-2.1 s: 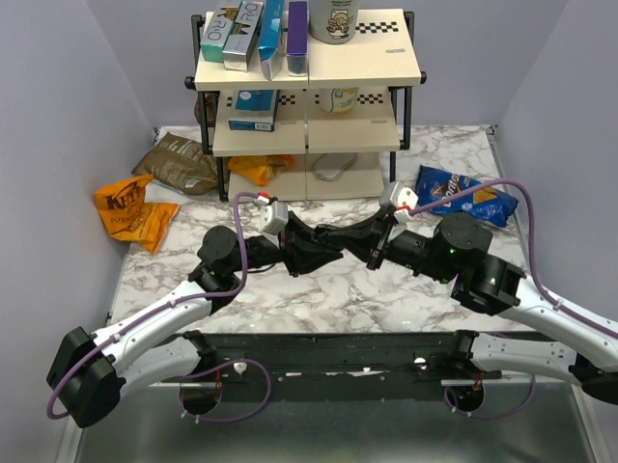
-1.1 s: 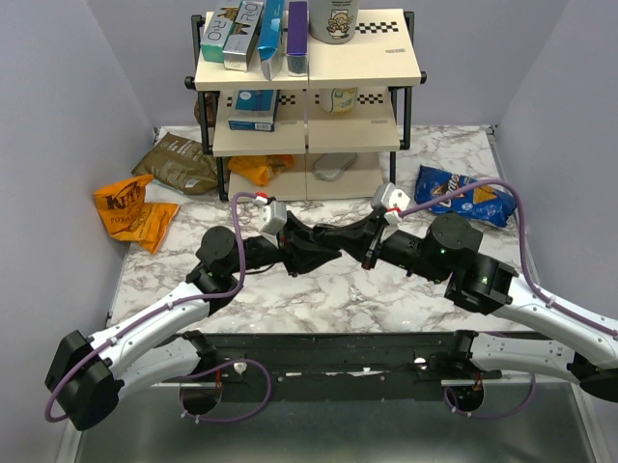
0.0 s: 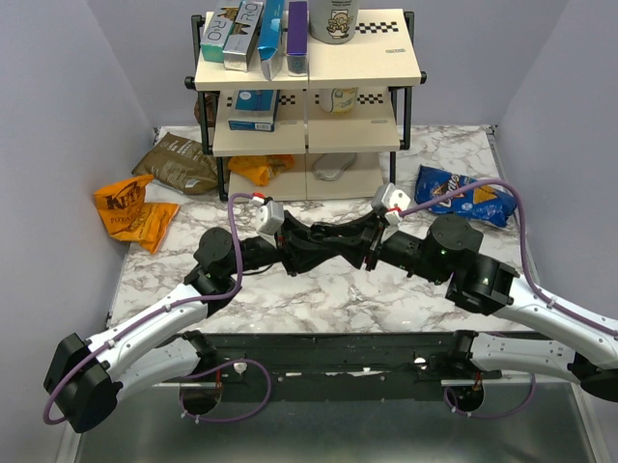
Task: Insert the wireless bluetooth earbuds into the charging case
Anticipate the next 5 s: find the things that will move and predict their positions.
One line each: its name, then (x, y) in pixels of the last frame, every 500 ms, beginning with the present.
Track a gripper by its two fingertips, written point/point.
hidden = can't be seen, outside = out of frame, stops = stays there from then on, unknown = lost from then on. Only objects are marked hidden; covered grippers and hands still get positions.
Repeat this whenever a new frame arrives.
black charging case: (323, 232) (324, 236) (321, 244) (321, 247) (320, 248) (319, 247) (317, 232) hidden hidden (300, 231) (300, 231)
robot's left gripper: (338, 240)/(340, 249) (337, 242)/(339, 251) (333, 251)/(334, 260) (333, 253)/(334, 263) (333, 253)/(334, 263) (332, 250)/(334, 260) (320, 241)/(327, 243) (304, 234)/(311, 233) (302, 239)/(311, 238) (288, 240)/(302, 238) (265, 236)/(293, 230)
robot's right gripper: (324, 238)/(329, 228) (353, 212)/(361, 203) (336, 212)/(345, 203) (327, 221)/(335, 212) (322, 230)/(329, 221) (325, 228)/(333, 218) (359, 230)/(372, 224) (359, 246)/(373, 240) (358, 247)/(371, 241) (358, 247)/(371, 241) (350, 249)/(377, 239)

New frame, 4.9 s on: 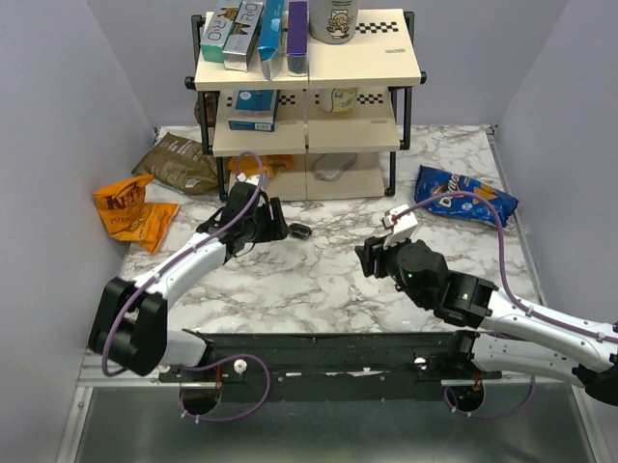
white charging case: (380, 219) (380, 219) (380, 219) hidden hidden hidden hidden hidden (323, 228) (303, 243) (302, 242)
robot's left gripper: (270, 232)/(290, 229) (269, 244)/(294, 233) (332, 234)/(360, 237) (354, 247)/(382, 256) (369, 237)/(396, 247) (371, 238)/(395, 248) (374, 240)/(389, 247) (368, 242)/(385, 249) (324, 226)/(340, 233) (300, 235)/(315, 252) (299, 233)/(314, 251)
robot's right gripper: (356, 247)/(375, 239) (349, 248)/(378, 239) (372, 237)/(401, 232) (395, 239)/(421, 234) (390, 239)/(417, 234) (390, 240)/(416, 233) (391, 240)/(417, 233) (384, 207)/(411, 201) (365, 192)/(396, 186) (319, 229)/(346, 211) (302, 241)/(325, 221)

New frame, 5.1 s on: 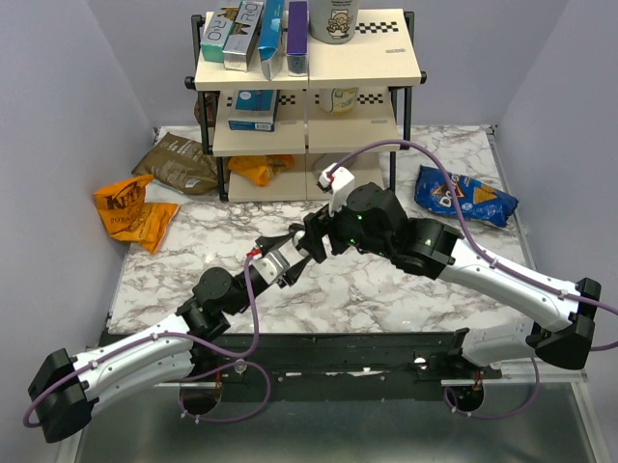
white charging case: (301, 242) (301, 243) (302, 246) (302, 247) (300, 246) (300, 247) (300, 246) (299, 245) (297, 245) (301, 242) (314, 241)
robot's right gripper: (300, 241)/(323, 222) (300, 240)/(323, 222) (303, 236)/(326, 219) (301, 240)/(322, 222) (300, 242)/(321, 224) (302, 241)/(324, 224) (309, 238)/(331, 222) (306, 239)/(320, 227) (305, 239)/(313, 232) (308, 235)/(308, 235) (323, 227)/(323, 227)

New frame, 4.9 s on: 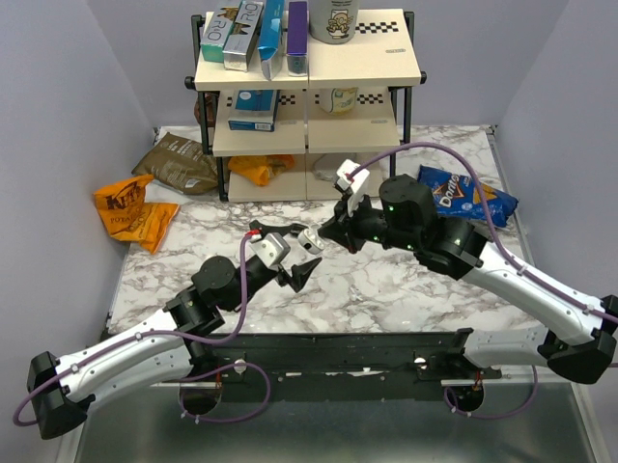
white charging case: (311, 241) (337, 242) (330, 252) (324, 253) (323, 253) (323, 253) (313, 250) (303, 261) (299, 268) stops
robot's left gripper: (296, 229)/(321, 257) (312, 226)/(325, 259) (329, 239)/(330, 271) (331, 250)/(331, 270) (331, 252)/(332, 269) (331, 258)/(332, 266) (327, 257)/(328, 266) (314, 263)/(317, 271) (311, 269)/(315, 277) stops
robot's right gripper: (321, 229)/(321, 229) (346, 229)/(346, 229) (337, 240)/(337, 240) (328, 242)/(328, 242) (327, 242)/(327, 242) (327, 242)/(327, 242) (322, 251)/(330, 228) (350, 234)/(364, 228) (354, 279)/(365, 274) (354, 288)/(364, 285) (355, 292)/(364, 289)

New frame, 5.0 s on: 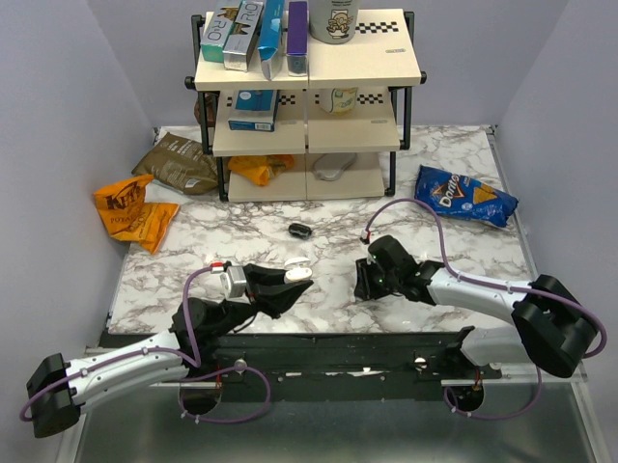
robot's right gripper: (355, 292)/(364, 289) (356, 289)/(361, 288) (354, 283)/(360, 281) (352, 271)/(364, 268) (346, 300)/(358, 293) (360, 297)/(360, 297) (358, 304)/(358, 304) (349, 297)/(349, 297) (343, 287)/(343, 287) (338, 275)/(345, 271) (340, 277)/(352, 274)

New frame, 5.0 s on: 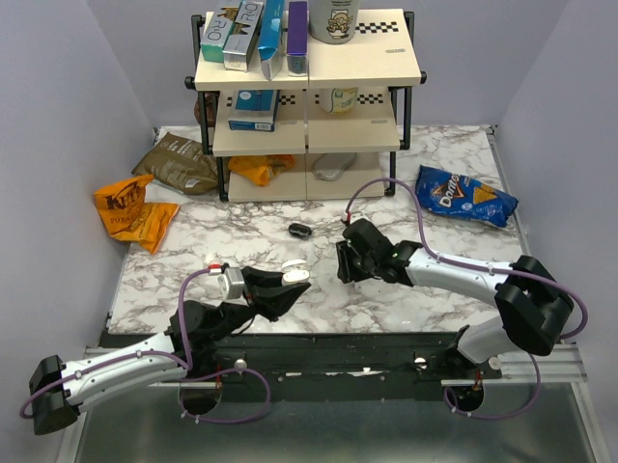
robot's right gripper: (339, 275)/(350, 271) (347, 278)/(347, 278) (350, 281)/(350, 281) (351, 276)/(351, 276) (352, 271)/(360, 268) (338, 263)/(353, 260) (337, 272)/(352, 269) stops

